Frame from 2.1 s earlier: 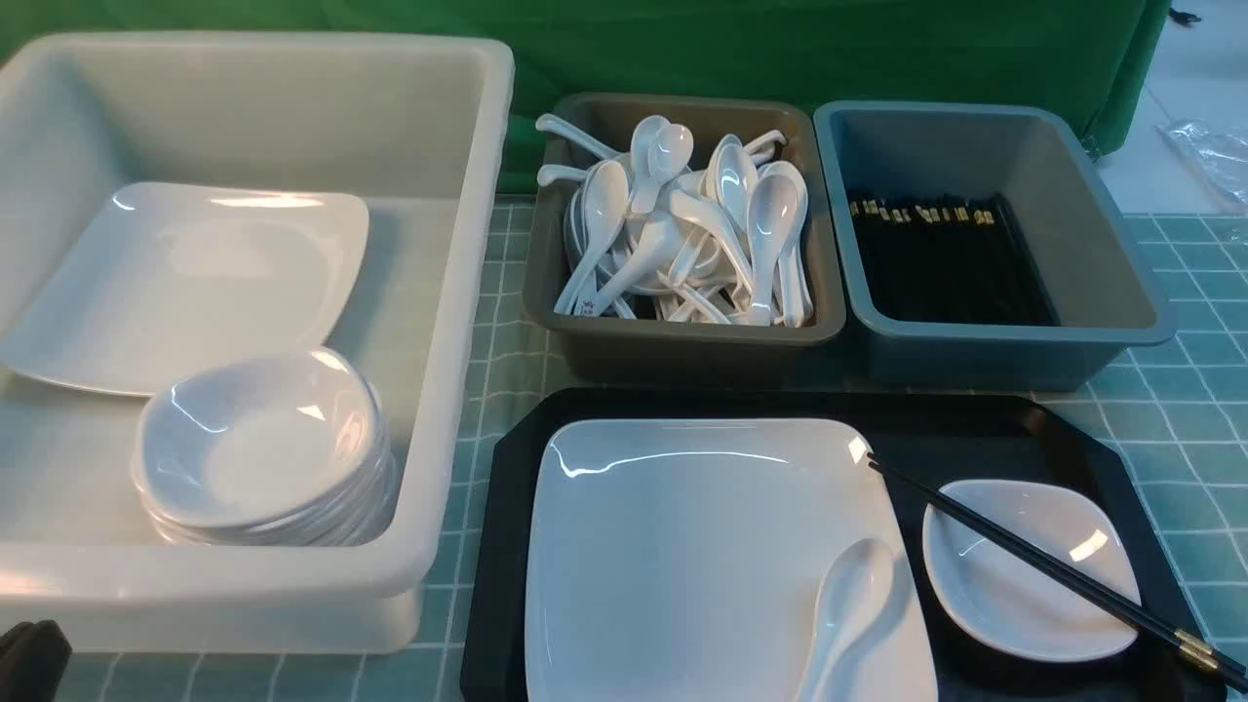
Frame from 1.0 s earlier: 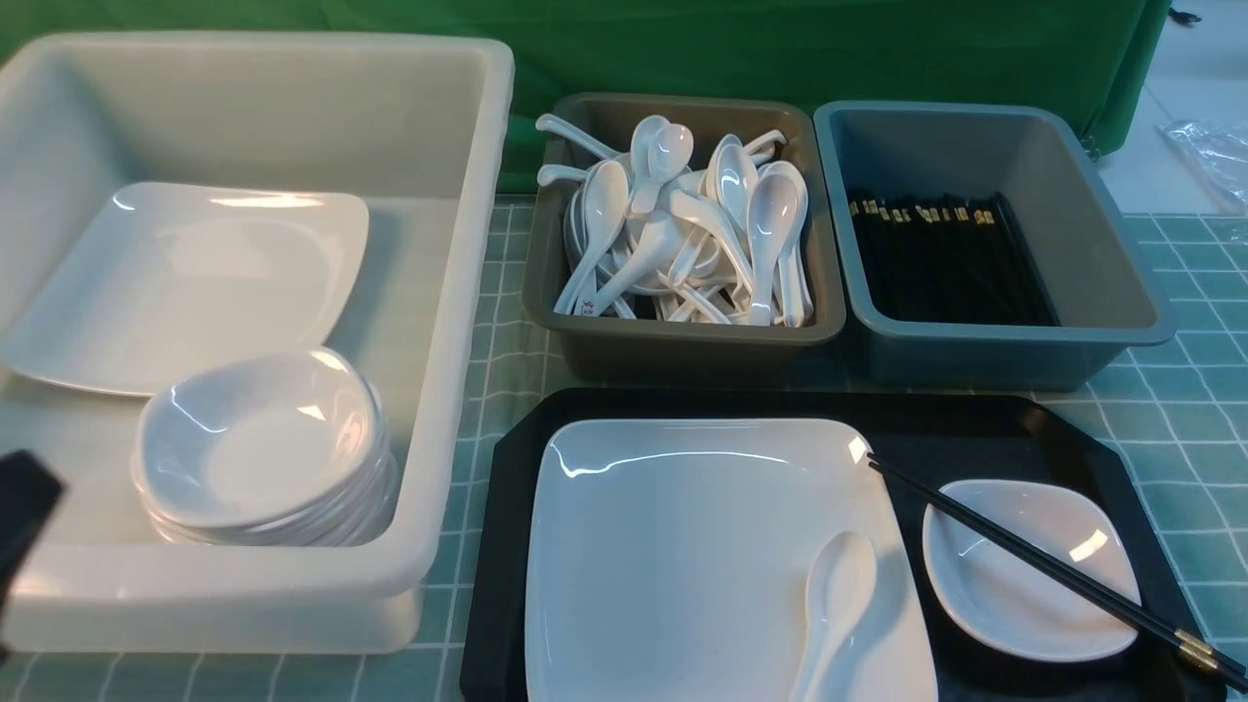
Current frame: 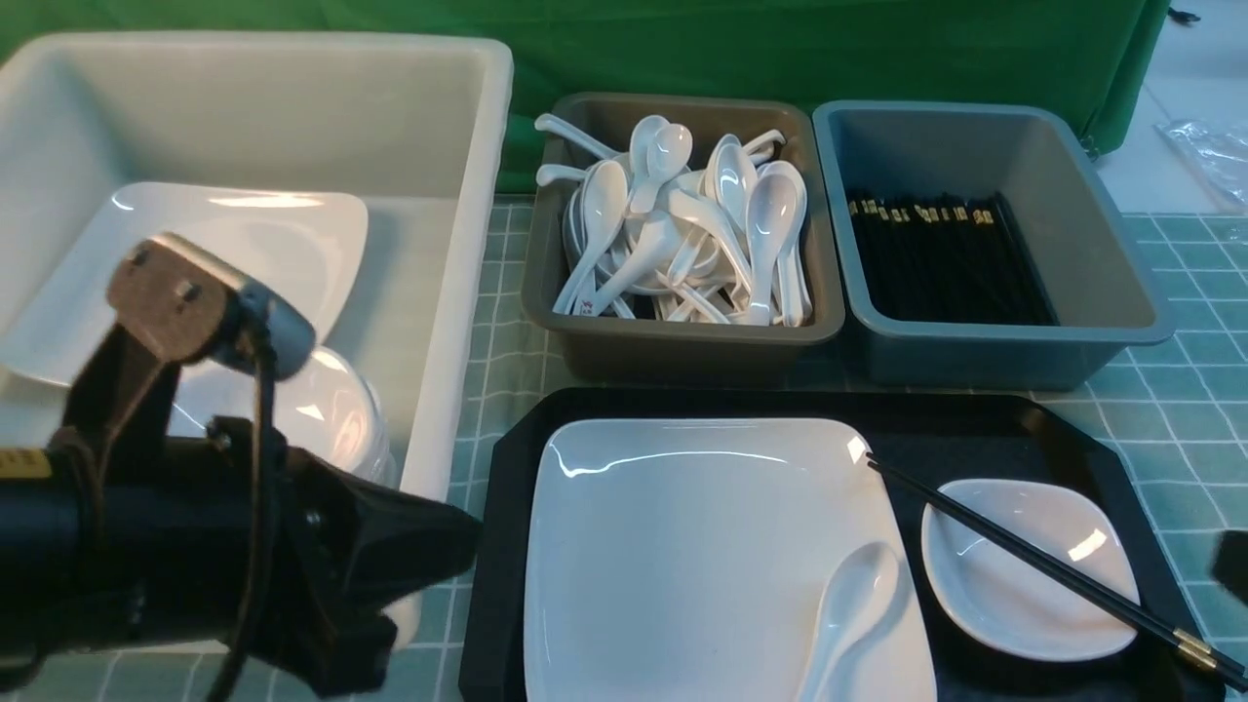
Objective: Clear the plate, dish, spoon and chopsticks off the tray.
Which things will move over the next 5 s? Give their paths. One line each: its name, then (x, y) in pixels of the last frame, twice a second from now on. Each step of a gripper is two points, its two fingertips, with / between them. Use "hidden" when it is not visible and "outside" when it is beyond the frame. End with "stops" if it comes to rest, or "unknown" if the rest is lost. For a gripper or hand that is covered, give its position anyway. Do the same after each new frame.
black chopsticks: (1063, 575) (1063, 575) (1063, 575) (1078, 544) (1018, 210) (989, 202) (981, 261) stops
small white dish: (1032, 569) (1032, 569) (1032, 569) (1032, 569) (1032, 569) (1032, 569) (1032, 569) (1032, 569) (888, 504) (648, 394) (409, 285)
robot's left gripper: (459, 538)/(461, 540) (459, 645)/(460, 649) (449, 636)/(451, 640) (449, 610)/(451, 614) (424, 426)/(426, 429) (418, 411)/(421, 414) (424, 446)/(426, 449) (427, 458)/(429, 462) (429, 469)/(432, 473) (375, 466)/(378, 470) (22, 546)/(25, 549)
robot's right gripper: (1229, 554)/outside (1078, 559)/(1115, 531) (1028, 582)/(1073, 541) (1045, 560)/(1056, 550) (994, 94)/(1010, 93) (975, 156)/(1035, 152) (1030, 422)/(1068, 392) (987, 656)/(1037, 598) (965, 663)/(998, 608) (998, 581)/(1004, 572) (515, 304)/(519, 287)

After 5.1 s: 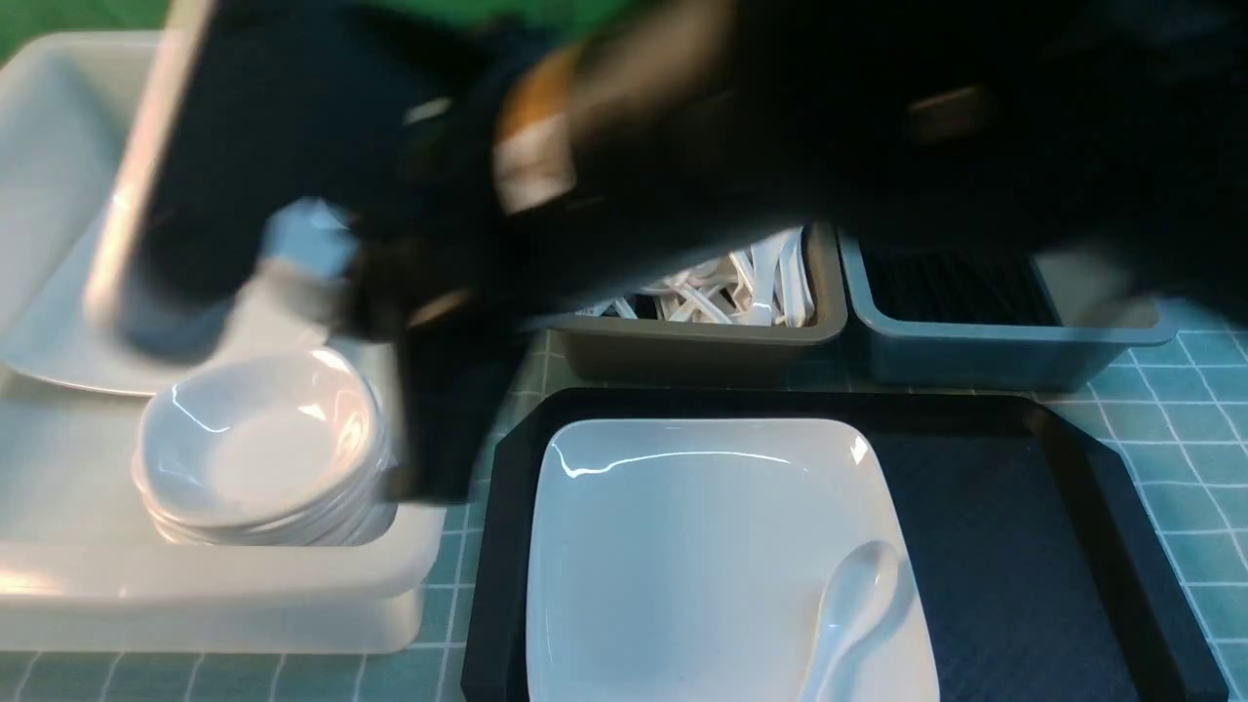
small white dish: (361, 263) (261, 415) (252, 428) stops
white soup spoon: (846, 624) (846, 624) (846, 624) (846, 624) (846, 624) (844, 622) (836, 612) (786, 471) (681, 152) (665, 238) (665, 238)
large white square plate: (723, 579) (723, 579) (723, 579) (723, 579) (723, 579) (723, 579) (724, 567) (727, 549) stops
robot's left gripper: outside outside outside (185, 584)/(188, 587) (630, 650)/(632, 652) (787, 643)/(830, 682) (765, 650)/(795, 683) (791, 388)/(805, 399) (651, 145)/(686, 159) (622, 147)/(654, 162) (587, 632)/(589, 649)
robot's right gripper: (341, 318)/(343, 301) (251, 452)/(249, 438) (397, 461)/(384, 371) (795, 333)/(804, 318) outside outside outside outside outside stops

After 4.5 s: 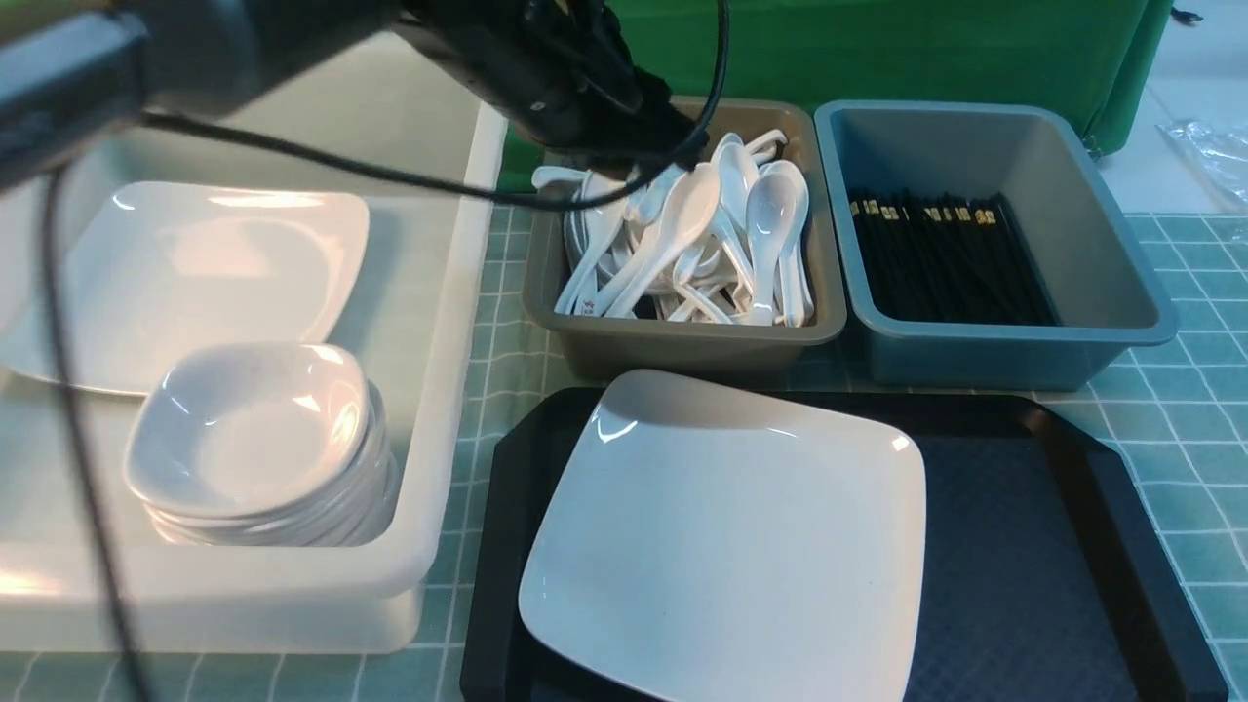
large white square plate: (729, 546) (729, 546) (729, 546) (733, 543) (746, 547) (763, 582) (790, 469) (458, 257) (172, 209) (154, 254) (173, 272)
robot's left gripper: (622, 147)/(654, 162) (587, 632)/(589, 649) (595, 609)/(580, 700) (594, 578)/(566, 645) (610, 620)/(602, 647) (673, 670)/(672, 675) (707, 556)/(707, 565) (304, 244)/(307, 251) (152, 222)/(156, 227) (213, 270)/(216, 273) (221, 274)/(251, 307)

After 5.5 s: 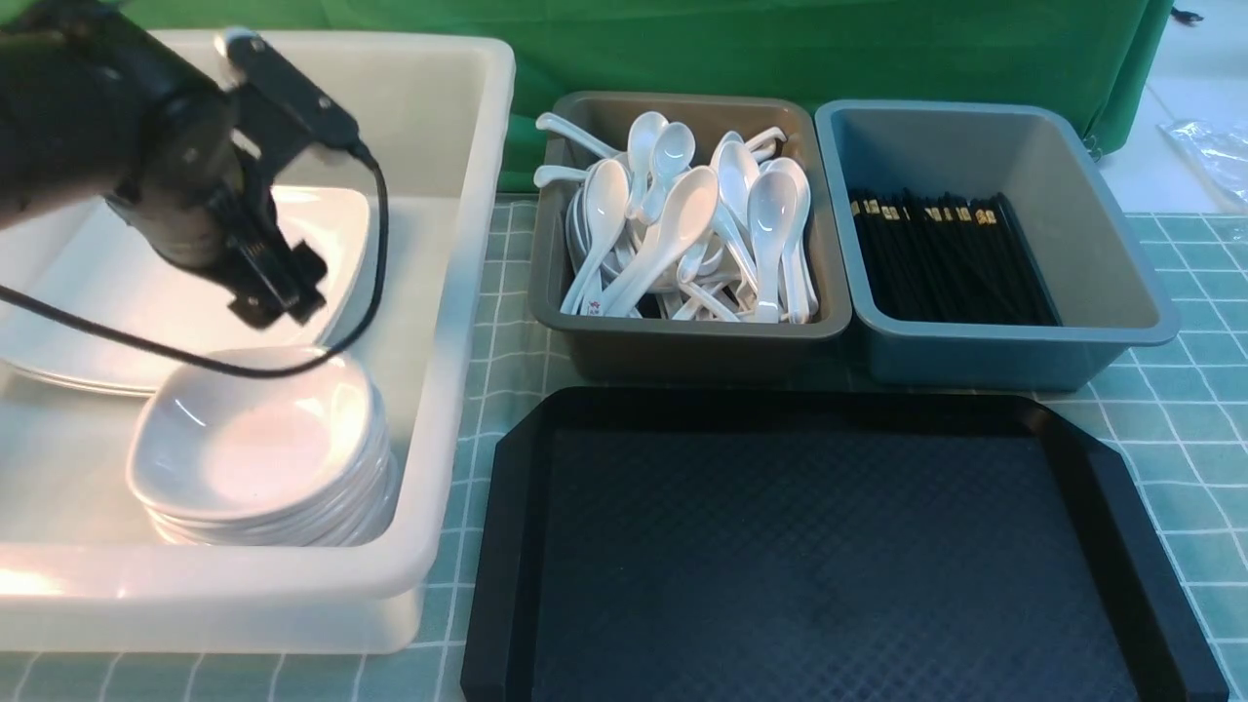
robot's left gripper: (201, 220)/(278, 287) (254, 121)/(256, 122) (51, 332)/(53, 333) (47, 387)/(50, 389) (50, 399)/(52, 401) (46, 400)/(50, 402) (47, 402)/(50, 404) (48, 403)/(51, 405) outside (26, 648)/(28, 647) (24, 648)/(27, 648)

